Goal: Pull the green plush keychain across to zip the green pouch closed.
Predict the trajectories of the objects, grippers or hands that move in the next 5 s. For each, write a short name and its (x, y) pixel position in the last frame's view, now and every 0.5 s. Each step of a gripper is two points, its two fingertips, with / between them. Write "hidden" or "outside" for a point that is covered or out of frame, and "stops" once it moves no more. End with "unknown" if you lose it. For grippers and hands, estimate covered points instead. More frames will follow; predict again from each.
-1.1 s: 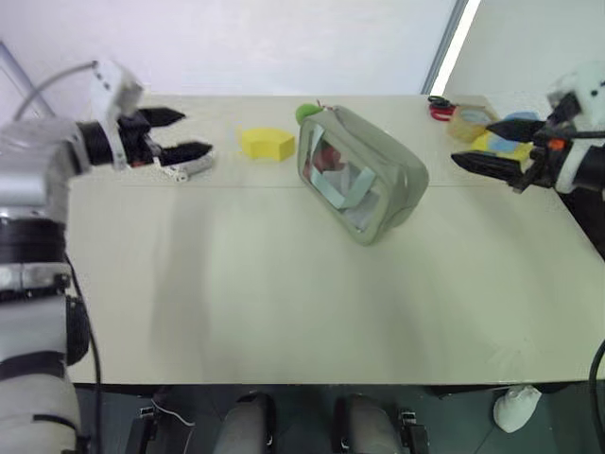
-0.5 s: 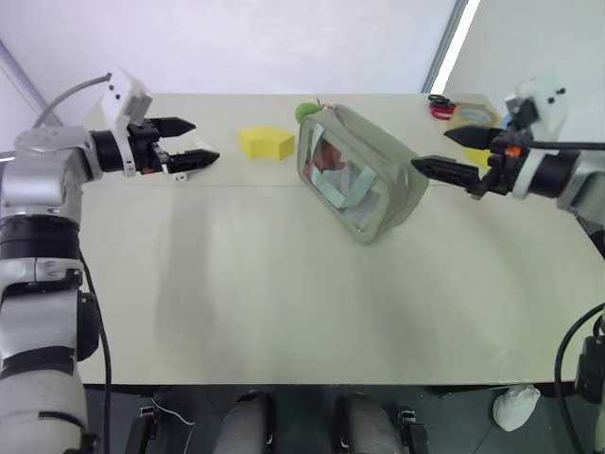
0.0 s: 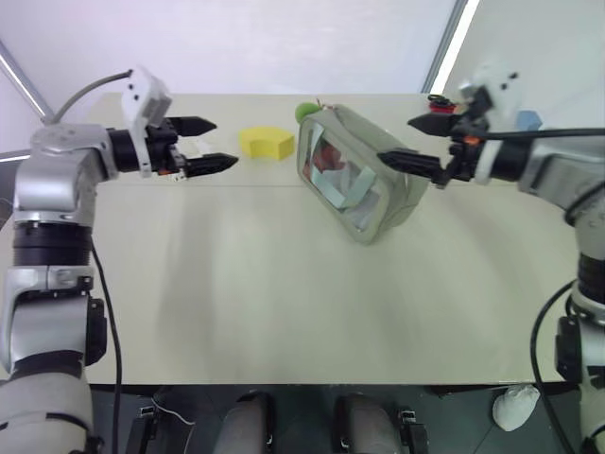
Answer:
green pouch with clear window: (361, 174) (353, 172) (321, 181) (279, 195) (273, 196) (268, 201) (263, 206) stops
green plush keychain: (309, 114) (297, 115) (254, 138) (199, 170) (194, 172) (186, 186) (178, 201) (175, 201) (174, 200) (174, 200) (182, 188)
left gripper: (217, 126)/(239, 159) (239, 131)/(259, 167) (233, 127)/(254, 165) (213, 122)/(236, 159) (207, 128)/(231, 164) (206, 128)/(230, 164) (204, 129)/(229, 165) (173, 123)/(200, 157) (141, 135)/(171, 167) (147, 169)/(175, 200) (168, 176)/(189, 200)
right gripper: (406, 122)/(376, 155) (366, 142)/(347, 163) (332, 166)/(323, 178) (302, 174)/(298, 198) (294, 171)/(292, 209) (286, 180)/(284, 205) (278, 189)/(277, 201) (309, 183)/(307, 200) (335, 175)/(332, 201) (326, 181)/(319, 201) (324, 187)/(317, 198)

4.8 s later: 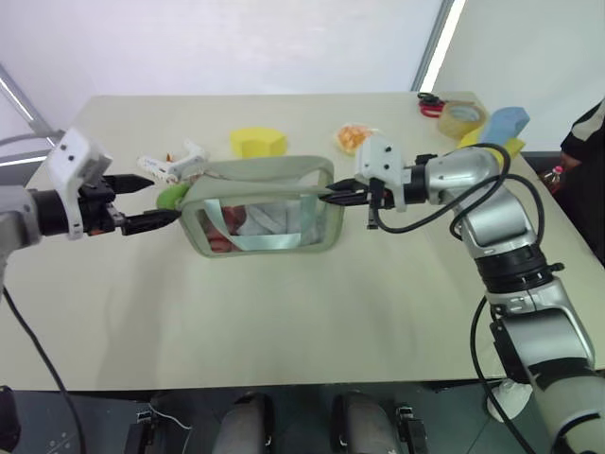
green plush keychain: (174, 200) (194, 170) (227, 164) (236, 167) (236, 166) (238, 162) (254, 147) (270, 132) (316, 120) (338, 169) (360, 219)
left gripper: (155, 183)/(182, 214) (186, 165)/(198, 179) (223, 167)/(229, 178) (206, 164)/(221, 198) (199, 187)/(207, 202) (196, 200)/(199, 204) (198, 200)/(201, 203) (200, 199)/(203, 203) (203, 198)/(207, 203) (200, 195)/(210, 207) (197, 192)/(213, 211)
right gripper: (325, 187)/(318, 198) (323, 187)/(316, 198) (318, 186)/(312, 197) (317, 184)/(311, 197) (315, 175)/(312, 199) (312, 147)/(308, 191) (300, 136)/(296, 167) (288, 126)/(284, 144) (318, 114)/(313, 125) (341, 165)/(336, 175) (364, 217)/(358, 225)

